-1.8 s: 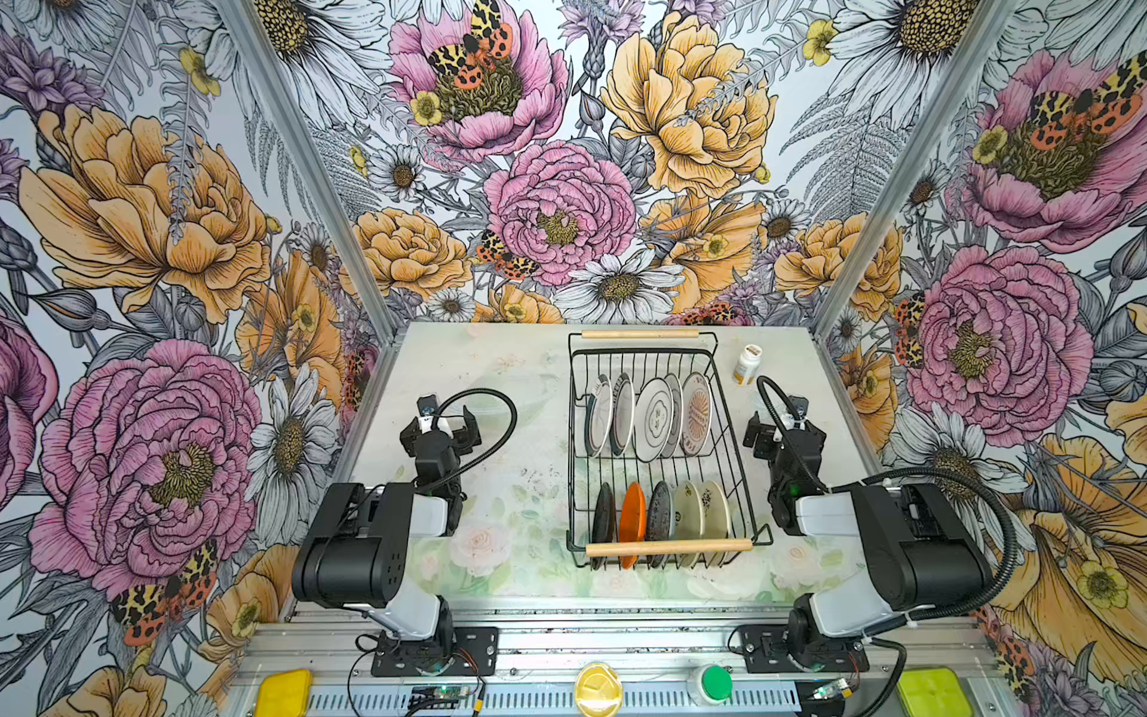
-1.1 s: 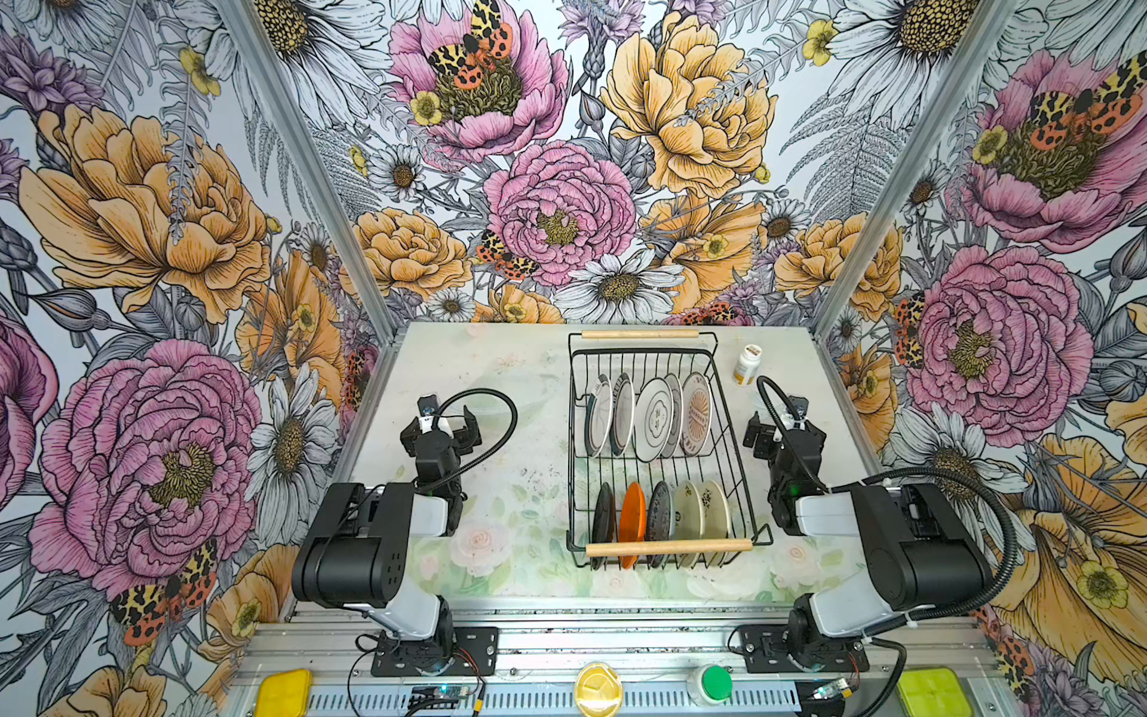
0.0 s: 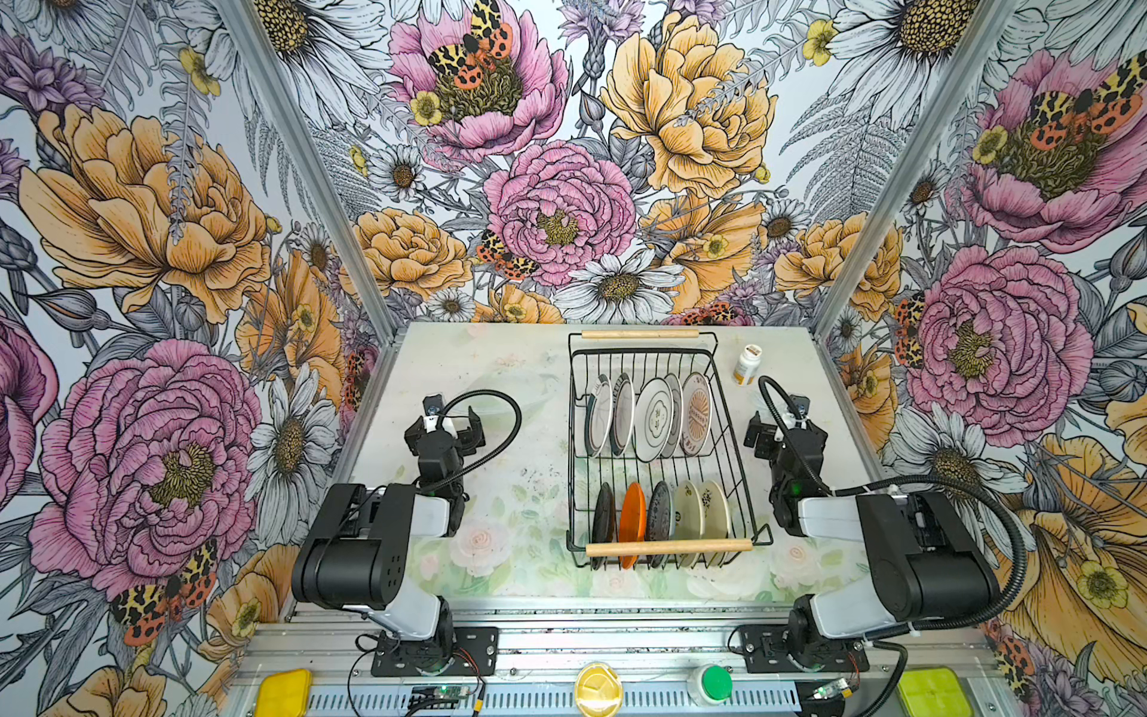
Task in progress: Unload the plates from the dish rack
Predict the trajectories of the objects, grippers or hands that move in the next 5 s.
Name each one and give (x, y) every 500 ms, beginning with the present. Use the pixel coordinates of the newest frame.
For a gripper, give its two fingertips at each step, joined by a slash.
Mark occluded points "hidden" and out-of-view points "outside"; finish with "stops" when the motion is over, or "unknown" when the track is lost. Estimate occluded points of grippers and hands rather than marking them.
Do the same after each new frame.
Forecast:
black wire dish rack with wooden handles: (658, 452) (658, 452) (658, 452) (658, 452) (658, 452) (658, 452) (658, 452) (658, 452) (656, 451) (640, 445) (596, 435)
black plate: (602, 522) (602, 522) (602, 522) (602, 522) (602, 522) (602, 522) (602, 522) (602, 522) (602, 521) (596, 516) (579, 511)
orange plate: (631, 522) (631, 522) (631, 522) (631, 522) (631, 522) (631, 522) (631, 522) (631, 522) (631, 521) (624, 514) (605, 500)
left gripper: (414, 423)/(471, 409) (423, 409)/(480, 401) (443, 397)/(491, 391) (521, 403)/(542, 399) (564, 398)/(575, 394) (571, 397)/(584, 394) (574, 395)/(589, 393) (572, 388)/(582, 388) (569, 384)/(576, 384) (549, 386)/(556, 384) (497, 399)/(504, 394)
right gripper: (756, 412)/(810, 423) (765, 403)/(810, 414) (762, 394)/(798, 406) (734, 410)/(758, 399) (732, 424)/(752, 406) (746, 427)/(765, 409) (756, 428)/(773, 410) (756, 423)/(775, 406) (752, 416)/(772, 399) (732, 410)/(753, 394) (715, 404)/(734, 389)

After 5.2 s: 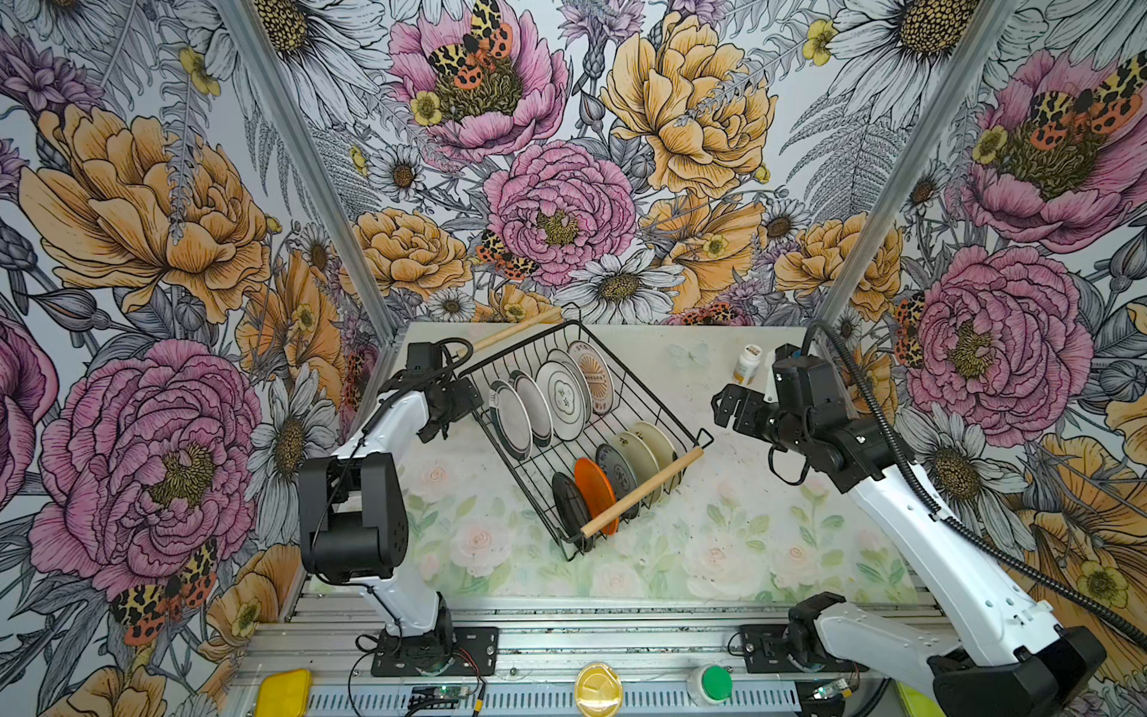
black wire dish rack with wooden handles: (577, 432) (561, 434) (559, 434) (559, 434) (538, 432) (524, 425) (519, 415) (515, 409) (510, 412) (502, 412) (498, 412)
black plate: (572, 509) (570, 513) (570, 513) (570, 513) (567, 507) (578, 485) (590, 456) (598, 434) (596, 424) (588, 419) (584, 418)
orange plate: (597, 495) (593, 497) (593, 497) (593, 497) (585, 489) (585, 465) (590, 436) (590, 415) (584, 408) (573, 403) (570, 403)
left gripper: (473, 407)/(480, 402) (461, 421)/(468, 416) (459, 424)/(466, 419) (459, 428)/(466, 422) (459, 437)/(466, 430) (457, 429)/(465, 422) (465, 418)/(473, 411) (474, 406)/(482, 399) stops
right gripper: (713, 402)/(731, 385) (688, 428)/(710, 414) (673, 447)/(689, 428) (663, 449)/(673, 439) (647, 433)/(656, 424) (632, 390)/(638, 381) (617, 356)/(622, 347) (597, 332)/(604, 323) (581, 322)/(589, 315) (566, 312)/(573, 306) (553, 307)/(561, 301)

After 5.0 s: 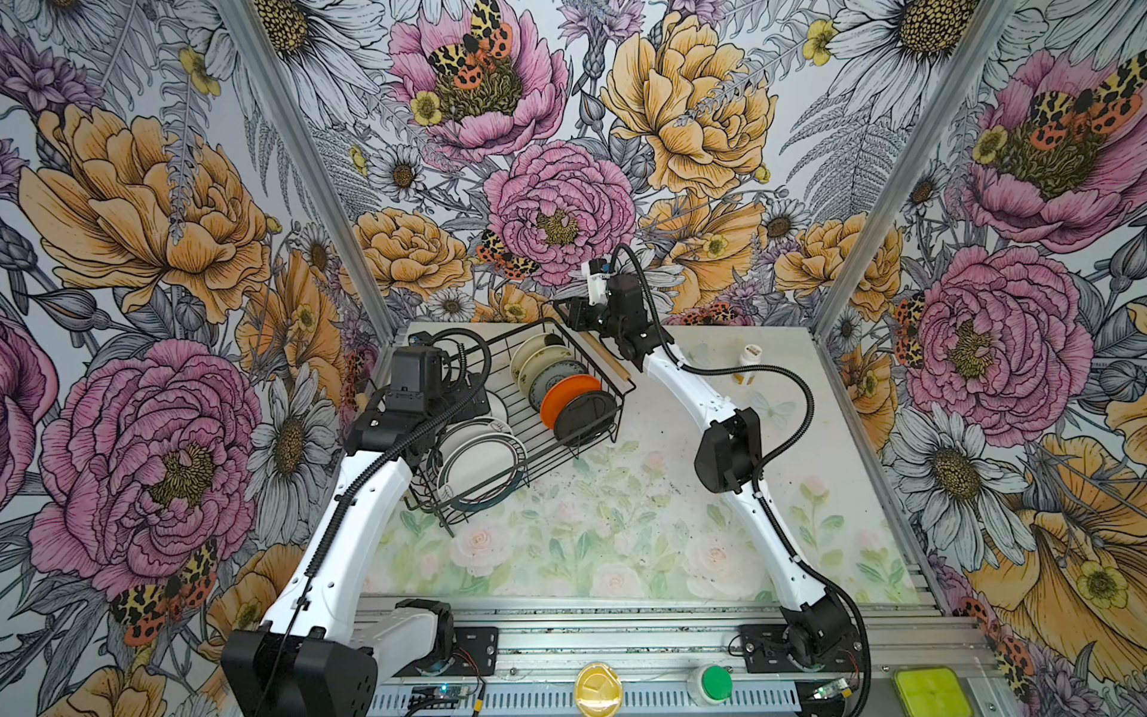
left gripper: (482, 407)/(489, 398) (479, 406)/(487, 394) (490, 410)/(499, 393) (529, 419)/(542, 401) (569, 428)/(587, 410) (565, 426)/(584, 407) (553, 421)/(573, 402) (547, 417)/(567, 397) (550, 422)/(569, 403) (548, 417)/(561, 403) (547, 412)/(554, 403)
right gripper: (554, 307)/(561, 301) (553, 310)/(566, 304) (557, 315)/(578, 308) (613, 351)/(631, 343) (673, 390)/(688, 379) (683, 406)/(698, 394) (687, 413)/(701, 400) stops

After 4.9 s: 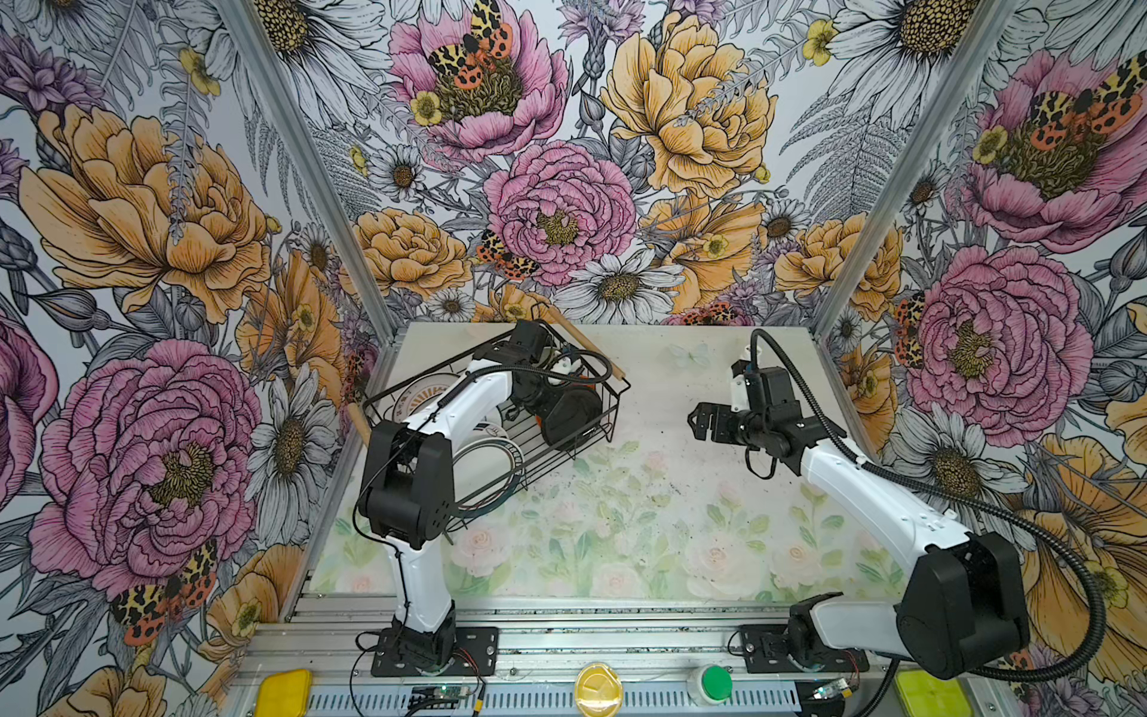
black plate: (572, 416) (572, 416) (577, 409) (558, 383) (540, 358) (538, 349) (578, 354) (650, 359) (689, 360) stops
left gripper: (547, 412)/(554, 403) (547, 412)/(554, 403) (554, 409)/(561, 400) (535, 392)/(541, 383) (516, 376)/(522, 367) (508, 375)/(513, 366) (545, 383)/(549, 374) (617, 385)/(624, 376) (656, 383)/(664, 375) stops
right gripper: (688, 418)/(701, 405) (688, 418)/(701, 405) (688, 418)/(701, 405) (691, 414)/(704, 401) (695, 411)/(707, 397) (704, 400)/(715, 385) (715, 395)/(726, 400) (723, 407)/(740, 436) (724, 411)/(747, 443) (725, 395)/(739, 423) (733, 381)/(733, 404)

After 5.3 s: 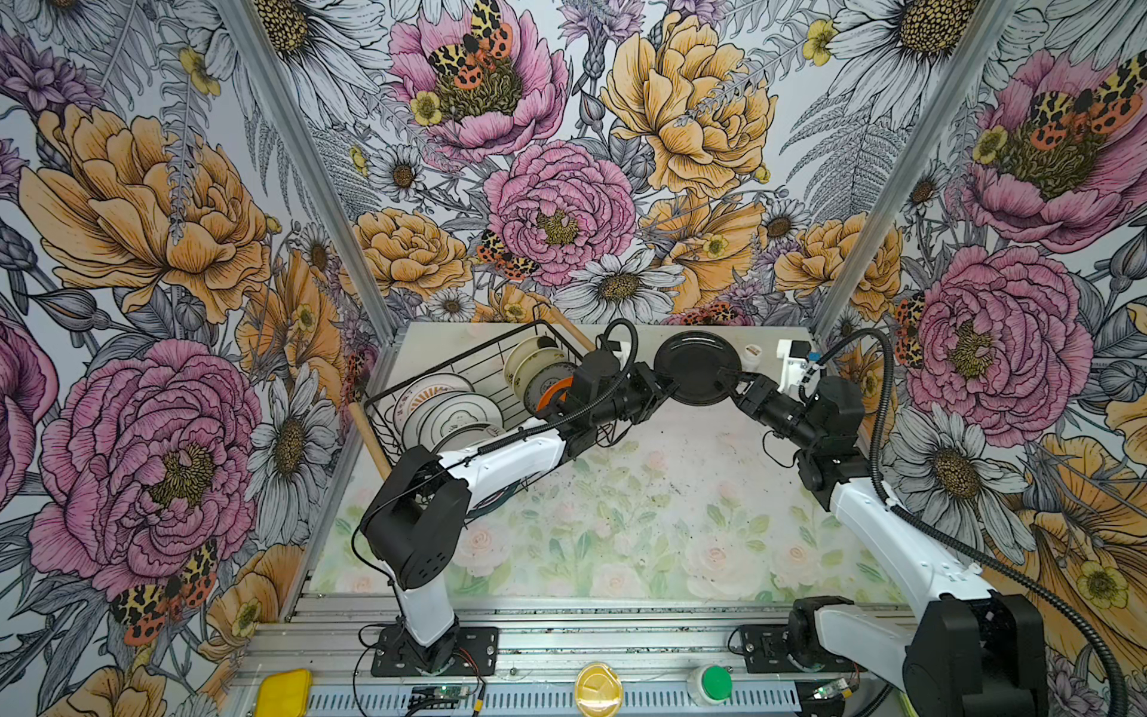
black plate: (697, 367) (701, 369) (701, 373) (731, 333) (790, 371) (765, 434) (756, 436) (747, 427) stops
left gripper: (663, 385)/(672, 378) (667, 387)/(676, 380) (672, 394)/(692, 376) (660, 366)/(692, 378) (618, 382)/(645, 394) (543, 385)/(563, 389) (518, 380)/(538, 384) (515, 383)/(535, 388) (513, 386)/(533, 392) (519, 397)/(537, 393) (527, 409)/(543, 394)
right gripper: (737, 376)/(733, 396) (729, 378)/(733, 387) (731, 380)/(735, 389) (769, 341)/(769, 355) (823, 382)/(821, 393) (794, 434)/(794, 443) (785, 434)/(785, 443) (773, 429)/(774, 438) (766, 433)/(771, 440) (772, 431)/(784, 427) (780, 427)/(801, 410)

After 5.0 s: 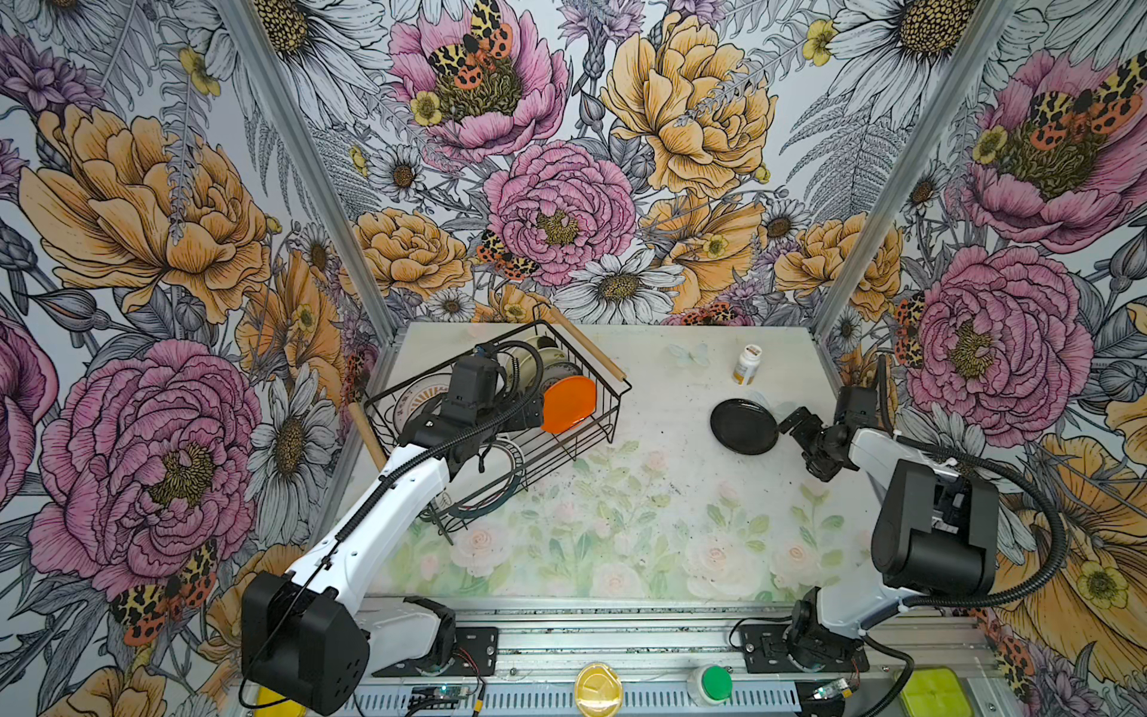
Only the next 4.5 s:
orange plate: (566, 403) (566, 403) (566, 403) (566, 403) (566, 403) (565, 403) (563, 403) (563, 403) (564, 401) (544, 384)
left gripper: (527, 409)/(543, 394) (551, 425)/(568, 404) (555, 413)/(573, 392) (555, 409)/(572, 389) (551, 408)/(570, 389) (547, 403)/(564, 386) (545, 396)/(557, 384) (545, 394)/(556, 384) (545, 392)/(556, 381) (525, 380)/(536, 369)
right gripper: (780, 427)/(801, 410) (763, 390)/(782, 375) (752, 383)/(768, 369) stops

